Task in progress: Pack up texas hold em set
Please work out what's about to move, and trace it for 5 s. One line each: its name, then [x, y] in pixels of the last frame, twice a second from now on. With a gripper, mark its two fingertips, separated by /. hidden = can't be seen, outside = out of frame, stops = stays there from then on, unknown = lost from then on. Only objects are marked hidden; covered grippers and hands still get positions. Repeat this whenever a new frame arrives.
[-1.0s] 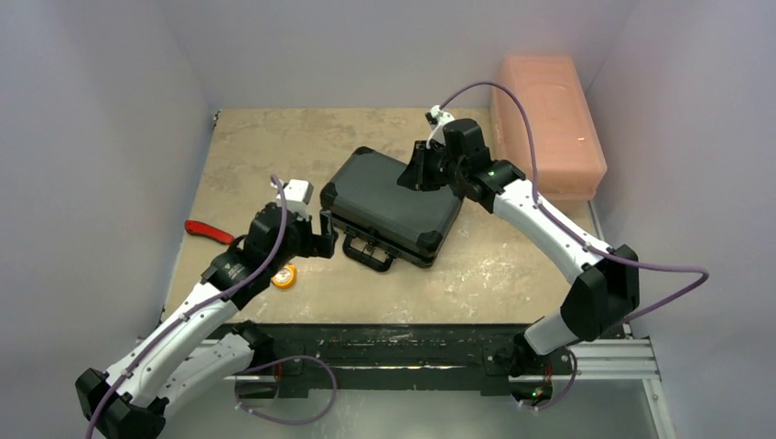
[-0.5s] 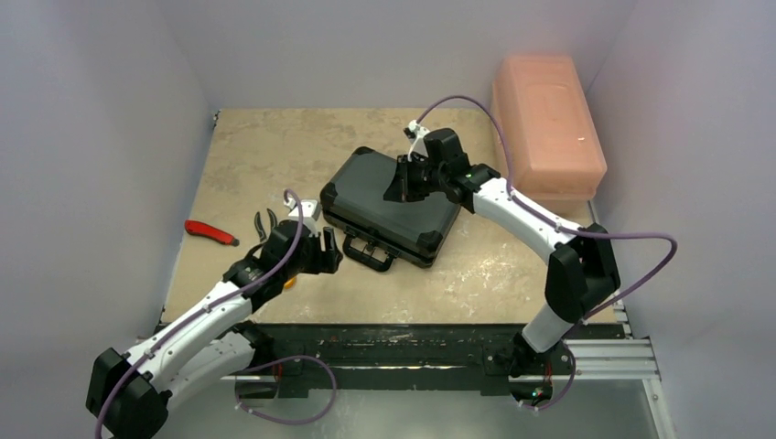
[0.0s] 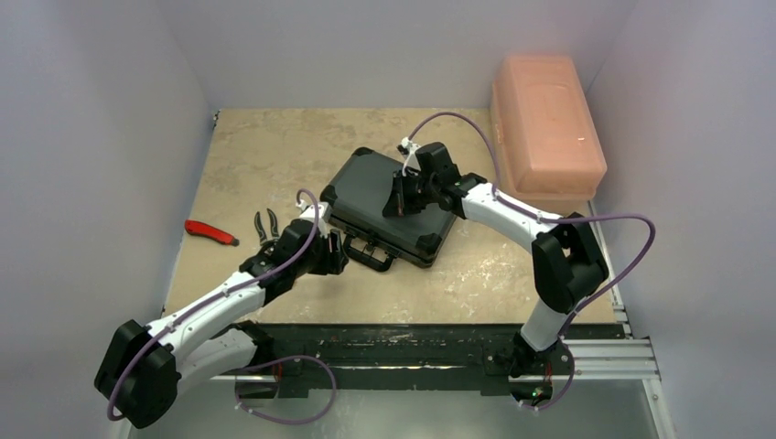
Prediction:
robot's left gripper: [331, 258]/[347, 259] [340, 258]/[351, 259] [349, 262]/[354, 262] [355, 263]/[357, 264] [359, 264]/[359, 264] [362, 263]/[362, 263] [368, 252]/[368, 252] [374, 243]/[374, 243] [376, 236]/[376, 236] [367, 238]/[367, 238] [367, 252]/[367, 252]

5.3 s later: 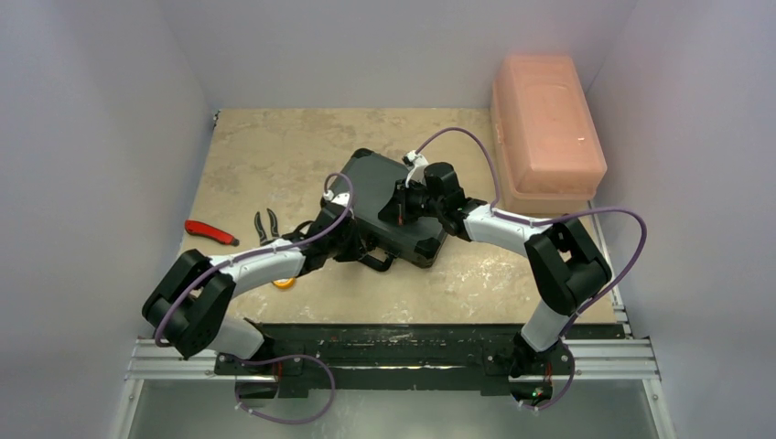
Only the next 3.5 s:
robot's left gripper: [366, 252]/[366, 252] [366, 250]/[366, 250] [367, 249]/[367, 249] [368, 249]/[368, 249] [357, 246]/[359, 245] [327, 227]/[344, 226] [282, 197]/[320, 200] [261, 184]/[303, 188]
robot's right gripper: [380, 218]/[380, 218] [380, 218]/[380, 218] [380, 218]/[380, 218] [380, 218]/[380, 218] [386, 220]/[386, 219] [392, 214]/[403, 211] [394, 185]/[422, 175] [428, 172]/[458, 160]

